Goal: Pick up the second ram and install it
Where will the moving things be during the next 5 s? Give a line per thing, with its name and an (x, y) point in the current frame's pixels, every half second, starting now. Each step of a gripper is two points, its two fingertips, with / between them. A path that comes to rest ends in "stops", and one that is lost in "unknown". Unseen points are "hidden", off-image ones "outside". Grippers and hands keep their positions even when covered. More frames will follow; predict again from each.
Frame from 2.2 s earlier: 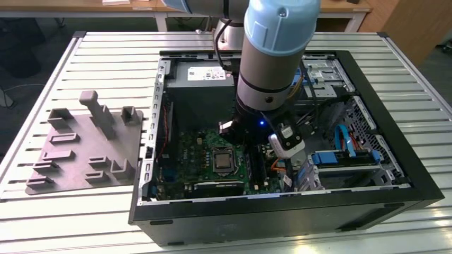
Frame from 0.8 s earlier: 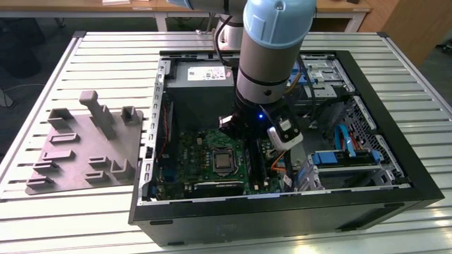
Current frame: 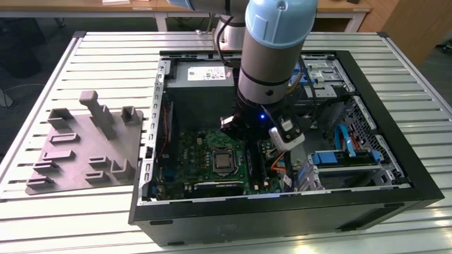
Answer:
gripper: (249, 148)/(248, 149) (250, 151)/(248, 151) (251, 154)/(249, 154) (252, 154)/(251, 154) stops

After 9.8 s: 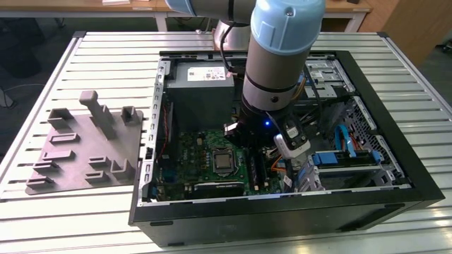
gripper: (253, 154)/(251, 154) (253, 154)/(251, 154) (253, 154)/(251, 154) (254, 154)/(252, 154) (254, 155)/(252, 155) (253, 155)/(252, 155) (253, 156)/(251, 156) (253, 156)/(251, 156) (256, 156)/(248, 156) (257, 151)/(249, 151) (256, 145)/(252, 145)

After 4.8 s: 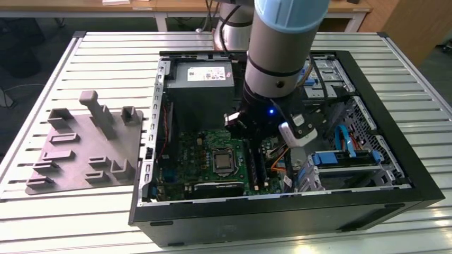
gripper: (258, 147)/(250, 147) (254, 144)/(254, 144) (254, 144)/(254, 144) (254, 144)/(254, 144) (254, 144)/(254, 144) (254, 142)/(253, 142) (252, 138)/(252, 138) stops

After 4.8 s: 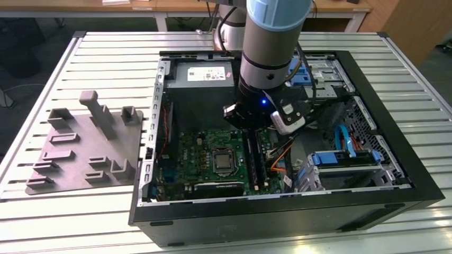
gripper: (250, 138)/(250, 138) (251, 134)/(251, 134) (252, 138)/(251, 138) (253, 148)/(253, 148) (255, 157)/(254, 157) (255, 164)/(255, 164) (256, 168)/(255, 168) (255, 170)/(255, 170) (256, 169)/(255, 169) (256, 165)/(256, 165) (255, 156)/(254, 156)

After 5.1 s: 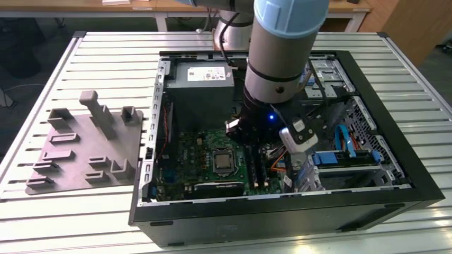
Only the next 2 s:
gripper: (254, 154)/(254, 154) (254, 149)/(253, 149) (255, 143)/(255, 143) stops

